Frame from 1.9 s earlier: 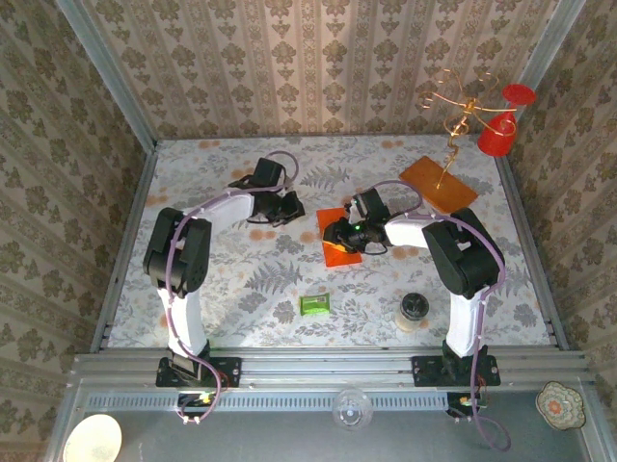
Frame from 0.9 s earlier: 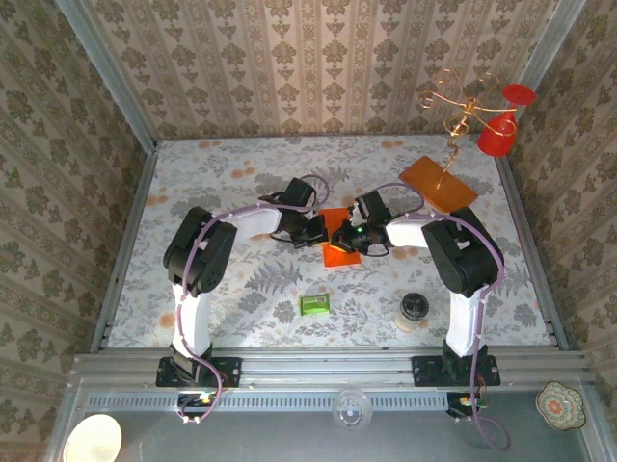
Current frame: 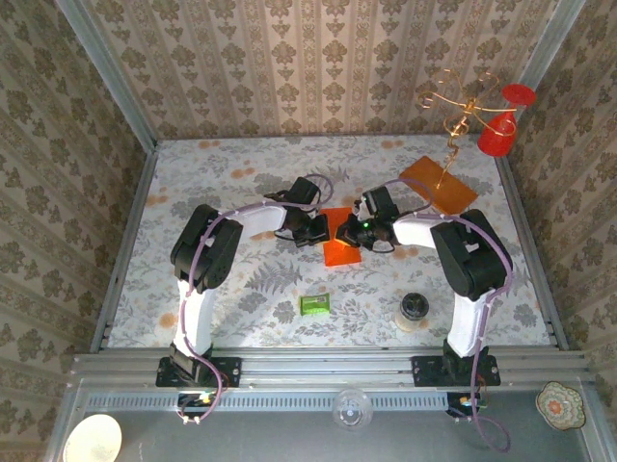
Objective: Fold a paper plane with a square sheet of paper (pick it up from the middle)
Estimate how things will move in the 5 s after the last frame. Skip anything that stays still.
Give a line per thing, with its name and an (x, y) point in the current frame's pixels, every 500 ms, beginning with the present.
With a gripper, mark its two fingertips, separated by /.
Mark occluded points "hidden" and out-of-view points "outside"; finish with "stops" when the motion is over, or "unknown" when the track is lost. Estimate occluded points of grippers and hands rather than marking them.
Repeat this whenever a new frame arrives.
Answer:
robot's left gripper: (326, 241)/(326, 241) (325, 241)/(326, 241) (325, 241)/(326, 241) (326, 241)/(326, 241) (326, 241)/(327, 241) (336, 253)/(336, 253) (341, 251)/(341, 251) (338, 255)/(339, 255) (333, 261)/(334, 261) (315, 271)/(316, 271) (327, 241)/(329, 240)
robot's right gripper: (337, 237)/(337, 237) (341, 239)/(341, 239) (358, 226)/(359, 227) (340, 236)/(341, 236) (343, 239)/(344, 239) (342, 239)/(343, 240) (342, 239)/(343, 240) (343, 239)/(343, 240) (343, 240)/(344, 240) (343, 239)/(344, 240) (347, 228)/(353, 232)

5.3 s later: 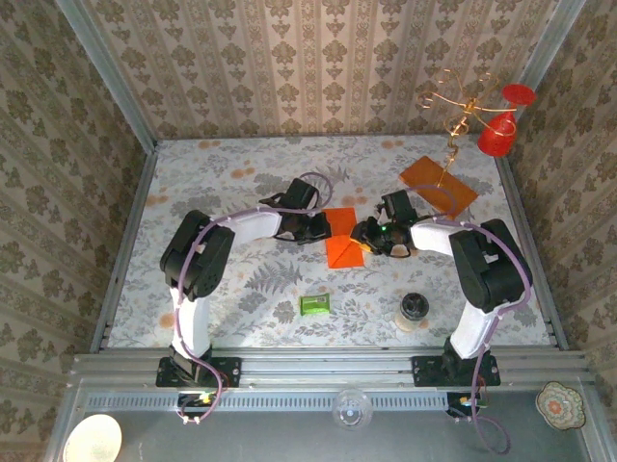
orange sheet of paper: (342, 238) (342, 238) (342, 237) (342, 237) (339, 229) (333, 215) (330, 206) (332, 204) (334, 201) (328, 199) (312, 191)
robot's left gripper: (327, 236)/(329, 235) (325, 238)/(327, 237) (325, 238)/(327, 238) (325, 238)/(327, 238) (324, 238)/(326, 237) (300, 226)/(317, 216) (318, 223)/(333, 209) (326, 218)/(333, 210) (327, 217)/(329, 215) (321, 213)/(321, 213) (307, 195)/(308, 195)
robot's right gripper: (353, 237)/(361, 243) (352, 238)/(358, 243) (349, 240)/(353, 243) (347, 237)/(351, 240) (346, 239)/(347, 239) (342, 215)/(343, 215) (336, 202)/(337, 202) (341, 202)/(342, 203) (344, 201)/(345, 203) (360, 205)/(367, 212) (386, 203)/(398, 210)

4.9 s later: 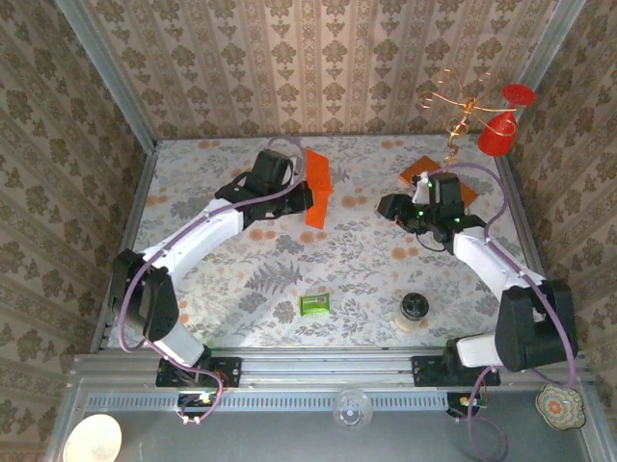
orange sheet of paper: (315, 187) (301, 207) (309, 216) (318, 225) (321, 228) (321, 229) (325, 241) stops
robot's left gripper: (310, 200)/(311, 200) (296, 208)/(297, 209) (320, 232)/(325, 235) (310, 227)/(328, 227) (261, 240)/(280, 230) (255, 240)/(274, 228) (268, 242)/(287, 231) (291, 250)/(307, 242) (304, 262)/(315, 257) (313, 255)/(322, 250) (317, 243)/(323, 240)
robot's right gripper: (379, 205)/(390, 212) (398, 203)/(411, 211) (413, 204)/(424, 214) (398, 209)/(410, 217) (331, 231)/(342, 235) (315, 237)/(327, 241) (326, 252)/(337, 251) (335, 237)/(345, 239) (337, 236)/(346, 240) (336, 242)/(344, 245) (335, 245)/(343, 248)

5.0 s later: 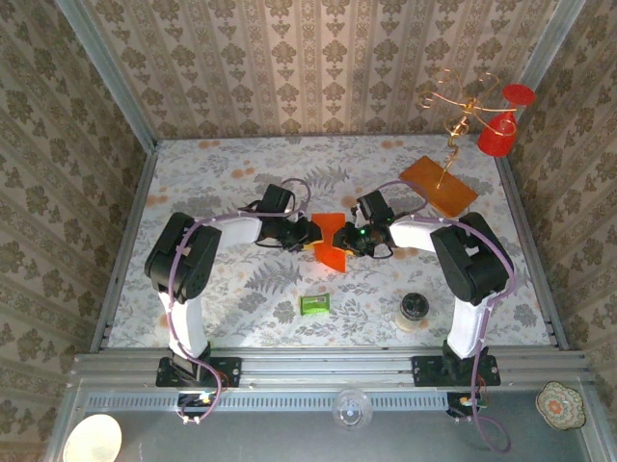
orange sheet of paper: (329, 241) (331, 241) (322, 235) (318, 233) (317, 231) (317, 231) (311, 235) (312, 242) stops
robot's left gripper: (317, 243)/(323, 240) (320, 242)/(321, 241) (309, 236)/(310, 236) (309, 234)/(310, 234) (310, 233)/(310, 233) (309, 234)/(310, 233) (286, 229)/(294, 221) (306, 226)/(313, 223) (307, 235)/(310, 234) stops
robot's right gripper: (335, 245)/(343, 248) (334, 235)/(347, 239) (321, 238)/(341, 229) (306, 261)/(322, 244) (309, 252)/(320, 238) (316, 250)/(318, 247) (318, 250)/(319, 250) (314, 263)/(314, 262) (316, 260)/(316, 260) (320, 255)/(321, 255) (320, 257)/(321, 256)

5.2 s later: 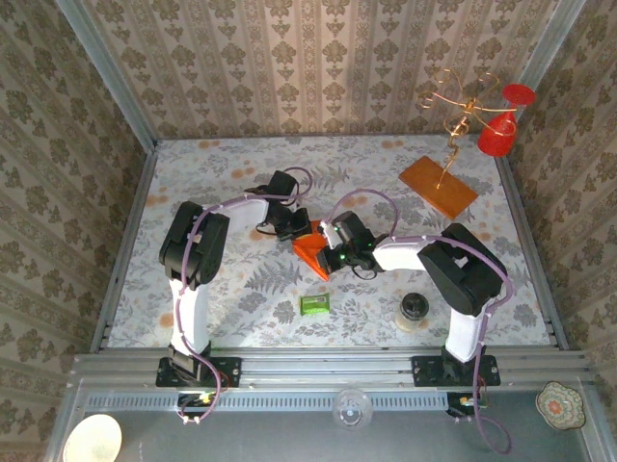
robot's left gripper: (308, 235)/(310, 234) (307, 235)/(309, 234) (295, 239)/(299, 236) (307, 251)/(308, 250) stops
robot's right gripper: (321, 257)/(321, 257) (320, 257)/(320, 257) (319, 257)/(320, 257) (319, 257)/(320, 257) (319, 257)/(320, 257) (319, 257)/(319, 257) (319, 256)/(319, 256) (323, 247)/(331, 246) (328, 244)/(333, 244) (317, 256)/(320, 256) (318, 263)/(320, 263)

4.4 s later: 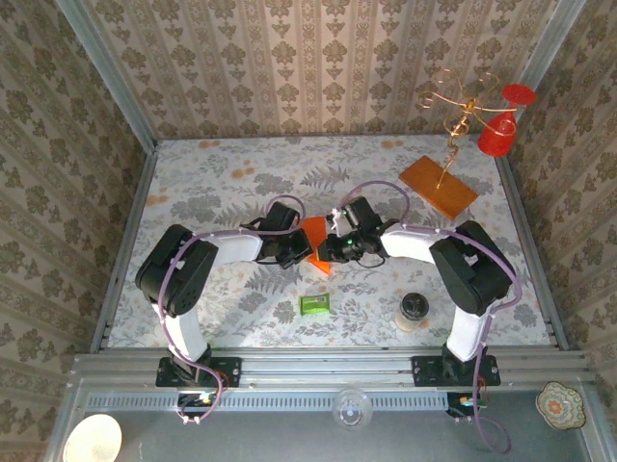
robot's right gripper: (318, 256)/(321, 256) (318, 262)/(320, 262) (318, 266)/(320, 266) (318, 265)/(320, 265) (319, 264)/(320, 264) (315, 262)/(317, 262) (317, 268)/(319, 268) (326, 270)/(327, 270) (321, 262)/(322, 262) stops

